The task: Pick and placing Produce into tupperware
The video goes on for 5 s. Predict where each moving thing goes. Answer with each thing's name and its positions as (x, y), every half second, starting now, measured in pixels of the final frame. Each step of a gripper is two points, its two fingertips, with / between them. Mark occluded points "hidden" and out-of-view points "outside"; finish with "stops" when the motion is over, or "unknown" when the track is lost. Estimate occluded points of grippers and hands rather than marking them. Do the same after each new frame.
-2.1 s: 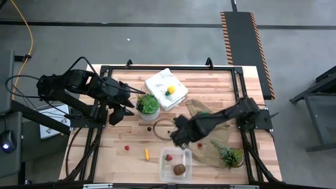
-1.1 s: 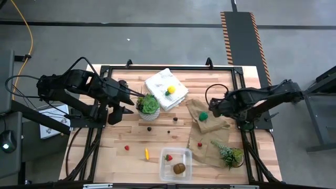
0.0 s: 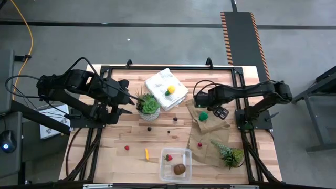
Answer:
green toy bell pepper: (203, 117) (203, 117) (203, 117) (203, 117) (203, 117) (203, 117) (202, 117) (202, 116) (201, 116) (201, 115) (197, 106)
robot's right gripper: (205, 106)/(212, 112) (201, 113)/(208, 119) (202, 112)/(209, 117) (201, 109)/(208, 115) (202, 109)/(208, 115) (202, 109)/(209, 115) (200, 111)/(206, 117) (200, 112)/(206, 119) (199, 113)/(204, 119) (198, 113)/(203, 118) (195, 104)/(201, 108)

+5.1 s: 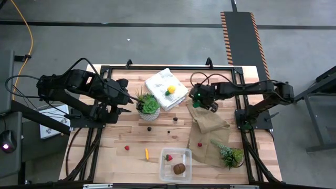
green toy bell pepper: (196, 103) (190, 103) (183, 102) (181, 112) (181, 129) (178, 144) (176, 152) hidden hidden hidden hidden
robot's right gripper: (193, 102)/(199, 106) (182, 94)/(188, 95) (177, 100)/(180, 96) (179, 117)/(180, 111) (179, 137)/(178, 129) (177, 152)/(177, 144) (178, 156)/(178, 147) (177, 161)/(178, 153) stops

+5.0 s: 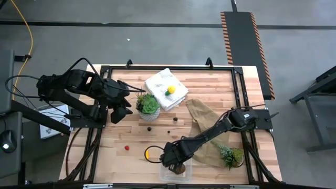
robot's left gripper: (131, 107)/(132, 113) (131, 107)/(132, 113) (129, 111)/(129, 117) (118, 112)/(117, 118) (111, 108)/(112, 112) (116, 139)/(116, 143) (118, 150)/(120, 154) (117, 151)/(121, 154) (117, 147)/(121, 151) (121, 145)/(124, 149) (126, 143)/(129, 148)
robot's right gripper: (177, 160)/(180, 153) (176, 164)/(179, 156) (175, 164)/(179, 154) (168, 145)/(173, 136) (180, 125)/(187, 116) (190, 118)/(196, 109) (193, 117)/(199, 107) (194, 111)/(200, 102) stops

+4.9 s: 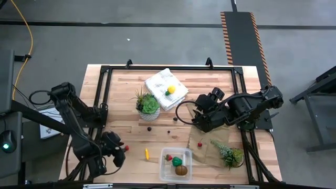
robot's left gripper: (124, 144)/(128, 149) (131, 140)/(135, 145) (136, 133)/(141, 137) (136, 129)/(140, 133) (138, 127)/(142, 131) (139, 125)/(144, 129) (143, 130)/(147, 134) (144, 131)/(148, 135) (144, 128)/(148, 133) stops

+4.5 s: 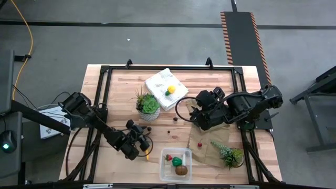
dark blackberry: (149, 129) (149, 129) (149, 129) (149, 129) (149, 129) (149, 129) (149, 128) (149, 128) (151, 130) (152, 133) (151, 138)
robot's left gripper: (147, 128)/(150, 132) (147, 128)/(150, 132) (147, 127)/(150, 132) (148, 127)/(151, 132) (148, 127)/(151, 131) (148, 126)/(151, 131) (149, 127)/(150, 129) (149, 127)/(150, 130) (150, 129)/(151, 131) (151, 132)/(152, 135) (150, 137)/(151, 140)

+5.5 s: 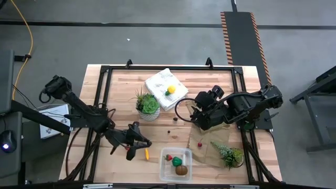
dark blackberry: (150, 143) (151, 148) (159, 151) (165, 158) (168, 161) (170, 164) (172, 171) (173, 175) stops
robot's left gripper: (149, 143)/(149, 146) (152, 146)/(151, 150) (159, 149)/(158, 153) (166, 157)/(164, 161) (167, 160)/(166, 164) (170, 161)/(169, 165) (172, 159)/(170, 166) (173, 152)/(172, 157) (161, 136)/(160, 139) (138, 112)/(136, 114) (125, 101)/(123, 104)
robot's right gripper: (192, 107)/(199, 97) (194, 107)/(199, 98) (200, 103)/(206, 93) (201, 102)/(207, 92) (201, 102)/(207, 92) (201, 102)/(207, 92) (201, 102)/(207, 92) (208, 102)/(214, 92) (206, 126)/(209, 119) (203, 125)/(201, 118) (201, 131)/(201, 124)

